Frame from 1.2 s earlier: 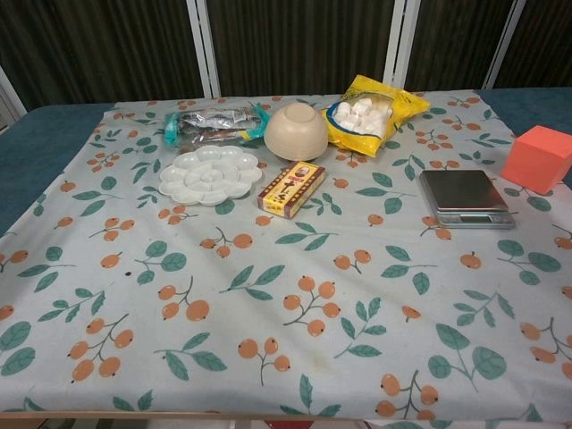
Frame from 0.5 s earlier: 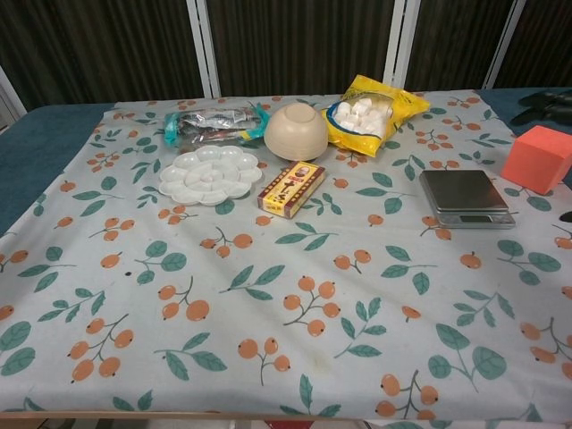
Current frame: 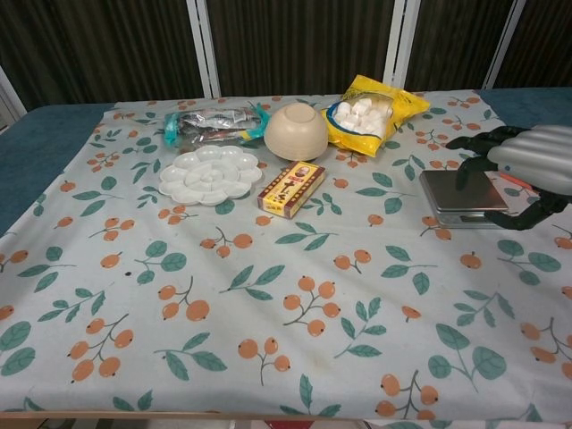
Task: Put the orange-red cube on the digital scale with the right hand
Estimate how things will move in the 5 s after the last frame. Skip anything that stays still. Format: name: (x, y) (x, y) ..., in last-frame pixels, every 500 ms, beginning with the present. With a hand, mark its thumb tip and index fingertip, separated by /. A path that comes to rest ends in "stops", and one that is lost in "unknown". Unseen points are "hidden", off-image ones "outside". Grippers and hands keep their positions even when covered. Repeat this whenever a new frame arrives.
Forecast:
orange-red cube: (539, 159) (539, 159) (539, 159) (539, 159) (539, 159) (539, 159) (539, 159) (539, 160) (525, 152) (500, 140) (477, 155)
right robot hand: (485, 214)/(459, 188) (476, 225)/(455, 207) (469, 231)/(448, 214) (465, 235)/(444, 218) (476, 216)/(449, 185) (516, 178)/(514, 120) (553, 176)/(538, 112) (555, 185)/(518, 129) (534, 178)/(505, 127) (506, 167)/(481, 114) (487, 181)/(463, 125)

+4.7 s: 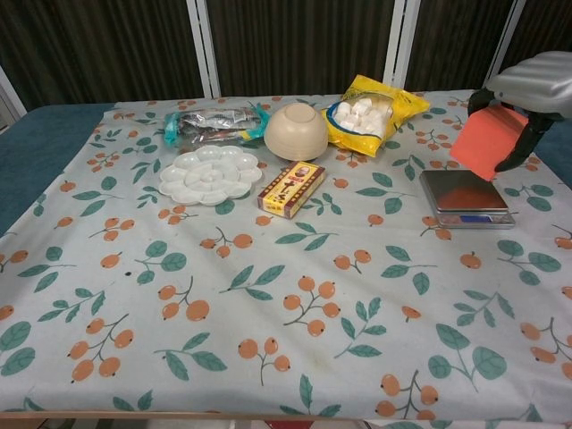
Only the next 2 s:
orange-red cube: (489, 142) (468, 164) (463, 165) stops
right robot hand: (496, 169)/(470, 115) (482, 189)/(458, 131) (491, 181)/(447, 104) outside outside

